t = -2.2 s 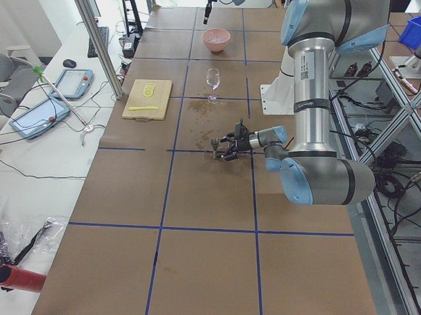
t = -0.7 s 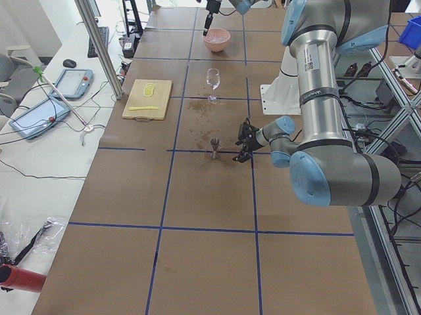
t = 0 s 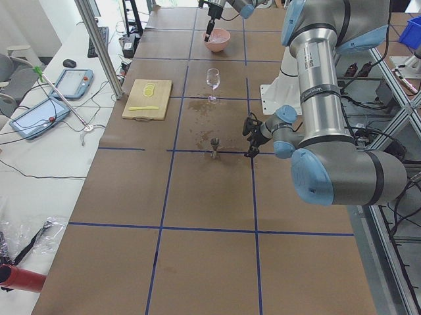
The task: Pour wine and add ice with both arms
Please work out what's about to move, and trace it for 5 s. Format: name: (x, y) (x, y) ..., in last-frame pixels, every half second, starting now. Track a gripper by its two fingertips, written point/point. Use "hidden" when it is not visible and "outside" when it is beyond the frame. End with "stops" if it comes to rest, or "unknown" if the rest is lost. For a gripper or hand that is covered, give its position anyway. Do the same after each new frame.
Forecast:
robot's left gripper: (246, 155)/(248, 141) (255, 150)/(257, 136) (262, 143)/(264, 128) (262, 137)/(263, 122) (257, 135)/(259, 120) (253, 132)/(256, 117) (252, 132)/(255, 117) (253, 131)/(256, 116) (241, 127)/(246, 112) (225, 122)/(232, 107) (202, 126)/(211, 111)
robot's right gripper: (206, 43)/(206, 42) (206, 47)/(206, 47) (208, 52)/(208, 52) (211, 60)/(211, 60) (212, 66)/(212, 66) (213, 67)/(213, 66) (212, 67)/(213, 66) (212, 66)/(212, 66) (212, 63)/(213, 62) (211, 56)/(212, 55) (204, 47)/(206, 46)

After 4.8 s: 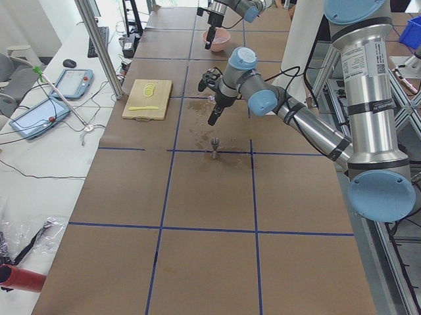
robot's left gripper: (211, 124)/(220, 110) (194, 128)/(204, 114) (172, 140)/(184, 126) (154, 178)/(169, 163) (162, 209)/(173, 189) (176, 221)/(184, 199) (178, 223)/(185, 200) (178, 223)/(185, 201) (181, 226)/(188, 203) stops
robot's right gripper: (207, 50)/(208, 50) (200, 43)/(201, 41) (194, 36)/(194, 31) (192, 27)/(191, 21) (196, 17)/(194, 11) (200, 13)/(199, 8) (202, 6)/(202, 1) (204, 4)/outside stops

